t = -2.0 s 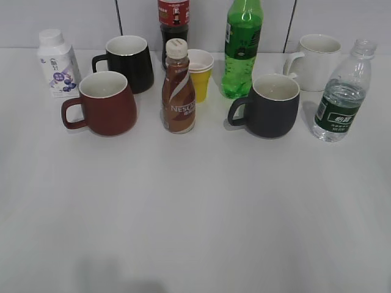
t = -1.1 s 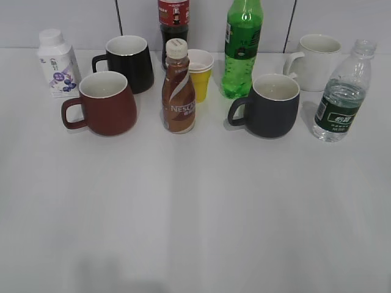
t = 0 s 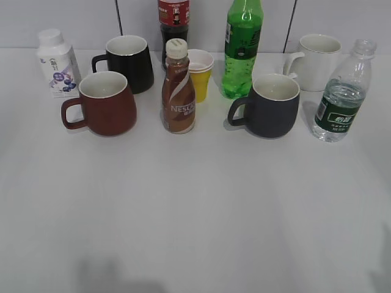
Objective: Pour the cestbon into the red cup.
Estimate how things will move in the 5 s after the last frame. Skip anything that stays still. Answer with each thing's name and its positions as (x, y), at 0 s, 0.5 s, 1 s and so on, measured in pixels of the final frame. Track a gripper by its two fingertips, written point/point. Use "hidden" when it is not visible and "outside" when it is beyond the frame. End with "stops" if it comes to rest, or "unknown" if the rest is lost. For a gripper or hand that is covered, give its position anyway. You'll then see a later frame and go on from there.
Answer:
red mug: (104, 104) (104, 104) (104, 104) (104, 104) (104, 104) (104, 104) (104, 104) (103, 104) (112, 103) (106, 100) (89, 86)
robot's left gripper: outside outside outside outside (19, 123)/(35, 124) (51, 123)/(65, 126) (57, 115)/(71, 117) (60, 108)/(73, 109) (82, 97)/(89, 99) (79, 99)/(83, 99) (54, 73)/(58, 74)
robot's right gripper: outside outside outside outside outside outside outside outside outside outside (353, 113)/outside

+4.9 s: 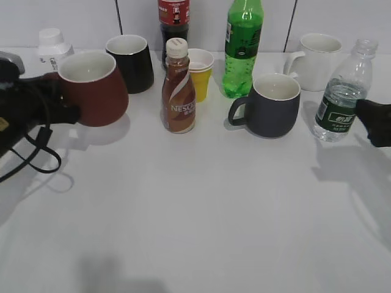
red mug: (90, 89) (84, 76) (87, 89) (93, 92) (112, 104) (151, 129) (185, 150) (207, 164) (217, 167) (224, 162) (226, 159)
clear Cestbon water bottle: (344, 94) (345, 94) (349, 91) (348, 87) (350, 76) (357, 55) (340, 56) (310, 80) (303, 88) (303, 79) (302, 73)
robot's left gripper: (58, 79)/(62, 80) (52, 61)/(56, 62) (54, 72)/(59, 73) (55, 72)/(59, 74) (82, 80)/(85, 82) (120, 93)/(124, 96) (170, 114)/(173, 117) (181, 125)/(184, 128) (199, 128)/(201, 131) (206, 120)/(209, 123) (206, 118)/(209, 122)
robot's right gripper: (364, 108)/outside (334, 126)/(370, 124) (322, 112)/(354, 110) (317, 91)/(344, 89) (325, 85)/(350, 83) (327, 61)/(356, 40) (284, 84)/(306, 52) (275, 103)/(289, 67) (274, 104)/(284, 68) (276, 91)/(285, 54) (275, 80)/(285, 43)

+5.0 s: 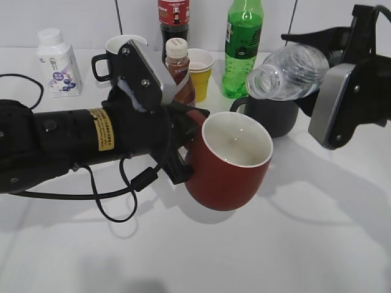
red mug: (226, 159) (226, 152) (224, 133) (227, 128) (227, 131) (224, 137) (224, 140) stops
clear Cestbon water bottle: (302, 72) (303, 59) (296, 60) (291, 57) (289, 63) (288, 66) (288, 67) stops
robot's left gripper: (206, 118)/(209, 122) (205, 112)/(208, 115) (202, 95)/(205, 99) (205, 92)/(208, 95) (205, 94)/(208, 97) (201, 101)/(204, 105) (203, 103)/(206, 107) stops
robot's right gripper: (275, 79)/(285, 41) (277, 64)/(287, 25) (269, 67)/(279, 30) (263, 63)/(271, 25) (265, 67)/(269, 30) (265, 68)/(269, 32) (268, 70)/(270, 36) stops

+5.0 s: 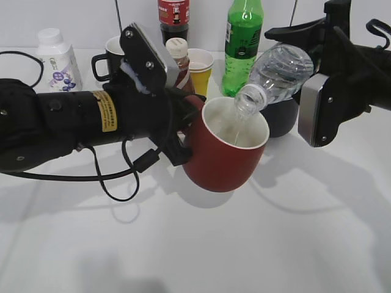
red mug: (224, 142) (223, 145) (221, 148) (221, 148) (222, 143) (219, 119) (207, 90) (194, 79) (172, 77) (132, 85) (94, 80)
clear Cestbon water bottle: (288, 70) (288, 71) (288, 71) (288, 72) (289, 67) (294, 47) (306, 20) (324, 5) (342, 20) (369, 48) (376, 61)
robot's left gripper: (203, 104)/(206, 107) (203, 105)/(205, 109) (201, 109)/(204, 112) (201, 109)/(204, 112) (200, 108)/(203, 111) (202, 86)/(205, 89) (183, 60)/(186, 62) (169, 53)/(172, 55) (148, 49)/(152, 51) (107, 69)/(110, 70) (61, 70)/(65, 71)
robot's right gripper: (269, 70)/(269, 36) (269, 68)/(268, 35) (269, 68)/(268, 35) (270, 67)/(268, 35) (268, 68)/(269, 34) (269, 62)/(277, 25) (269, 20)/outside outside (307, 23)/(336, 15) (346, 56)/(376, 56) (347, 61)/(377, 60)

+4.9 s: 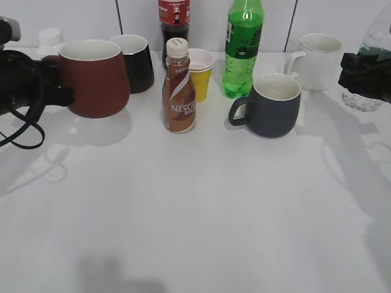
red mug: (92, 79) (98, 85) (104, 92) (110, 98) stops
clear Cestbon water bottle: (376, 61) (373, 61) (370, 61) (367, 62) (362, 70) (356, 79) (351, 86) stops
robot's left gripper: (62, 68)/(66, 69) (72, 83)/(75, 84) (83, 90)/(86, 91) (78, 86)/(89, 88) (66, 100)/(78, 103) (40, 74)/(54, 76) (32, 61)/(47, 63) (48, 66)/(62, 69) (31, 66)/(46, 69) (2, 64)/(18, 63) outside
robot's right gripper: (349, 60)/(379, 60) (345, 62)/(374, 61) (344, 63)/(374, 61) (341, 63)/(371, 60) (332, 71)/(361, 67) (325, 92)/(352, 89) (323, 94)/(354, 90) (325, 105)/(360, 102) (326, 125)/(361, 124) (334, 135)/(370, 135) (360, 144)/outside

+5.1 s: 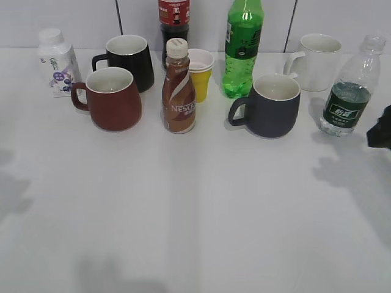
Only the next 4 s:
robot's right gripper: (374, 141)/outside outside outside outside outside outside outside stops

